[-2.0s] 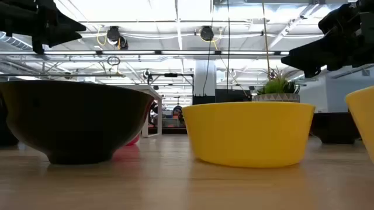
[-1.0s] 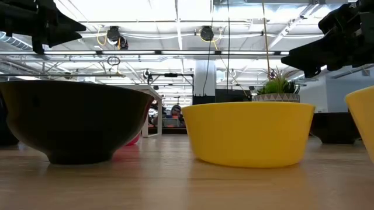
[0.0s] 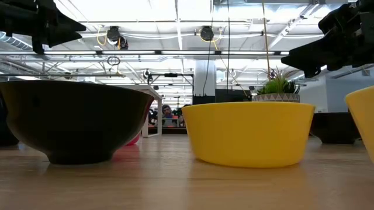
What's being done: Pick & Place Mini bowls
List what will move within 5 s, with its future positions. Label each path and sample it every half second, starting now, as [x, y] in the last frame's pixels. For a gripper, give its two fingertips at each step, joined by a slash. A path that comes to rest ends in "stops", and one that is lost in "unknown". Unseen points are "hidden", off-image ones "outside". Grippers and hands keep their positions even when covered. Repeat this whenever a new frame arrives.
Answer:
robot's left gripper: [83, 34]/[86, 27] [83, 34]/[86, 27] [83, 34]/[86, 27] [83, 34]/[86, 26] [83, 34]/[86, 27] [83, 33]/[86, 27] [83, 33]/[86, 27] [84, 33]/[86, 24] [86, 33]/[89, 26] [103, 28]/[107, 24] [124, 59]/[120, 53]

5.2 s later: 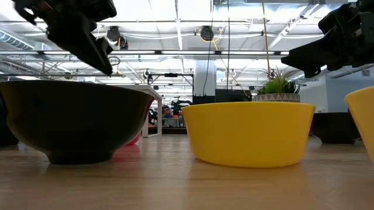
red mini bowl: [117, 130] hidden hidden hidden [153, 38] [115, 59] [87, 73] [79, 78] stops
robot's left gripper: [113, 73]/[104, 66] [83, 113]/[66, 105] [88, 123]/[73, 121] [89, 132]/[88, 132] [151, 49]/[150, 49] [127, 62]/[127, 62] [92, 80]/[93, 80] [89, 84]/[90, 84] [90, 84]/[93, 84] [103, 64]/[109, 64] [173, 48]/[176, 45]

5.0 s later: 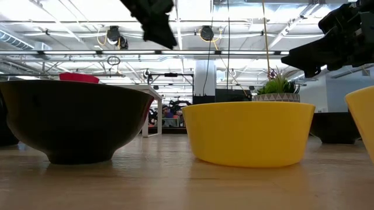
red mini bowl: hidden hidden hidden hidden hidden [146, 43] [93, 49] [85, 60] [81, 68] stops
robot's left gripper: [177, 49]/[179, 46] [200, 94]/[200, 99] [211, 119]/[212, 123] [208, 126]/[208, 126] [221, 72]/[221, 72] [149, 36]/[149, 36] [95, 53]/[95, 53] [89, 70]/[89, 70] [95, 70]/[96, 71] stops

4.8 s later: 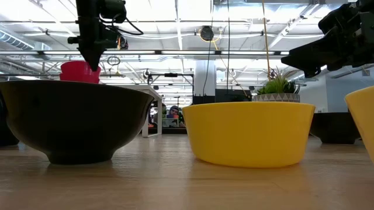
red mini bowl: [81, 70] [79, 69] [79, 69] [79, 78] [79, 78] [79, 78] [79, 78] [79, 78] [79, 78] hidden hidden
black mini bowl: [3, 121] [3, 121] [3, 121] [3, 121] [3, 121] [3, 121] [3, 121] [3, 121] [4, 117] [52, 82] [74, 72]
robot's left gripper: [95, 71]/[96, 71] [94, 70]/[95, 71] [94, 70]/[95, 71] [92, 69]/[97, 71] [102, 74]/[110, 71] [53, 78]/[62, 72] [4, 86]/[3, 74] outside outside [44, 89]/[43, 89] [129, 54]/[129, 54]

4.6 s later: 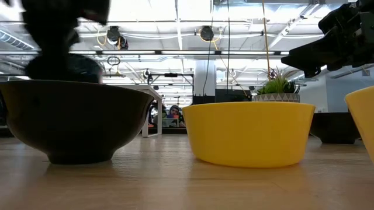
black mini bowl: [64, 73] [77, 72] [89, 71] [101, 69] [100, 71] stops
robot's left gripper: [65, 81]/[64, 81] [132, 56]/[132, 56] [112, 70]/[112, 70] [104, 72]/[104, 72] [102, 75]/[102, 76] [101, 76]/[101, 77] [98, 72]/[100, 75] [114, 61]/[119, 61] [135, 45]/[138, 37] [87, 81]/[91, 71] [70, 106]/[73, 97]

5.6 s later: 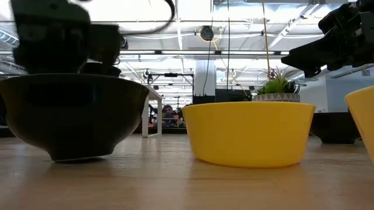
black mini bowl: [73, 116] [77, 87] [89, 63] [113, 47] [136, 30] [107, 45] [99, 59] [103, 63] [105, 66] [105, 72] [102, 73]
robot's left gripper: [67, 133]/[69, 127] [64, 137]/[64, 135] [136, 62]/[136, 61] [170, 38]/[171, 37] [130, 36]/[131, 35] [100, 47]/[100, 47] [90, 59]/[91, 59] [97, 62]/[97, 62] [99, 66]/[100, 66] [96, 68]/[97, 68] [88, 68]/[94, 67]

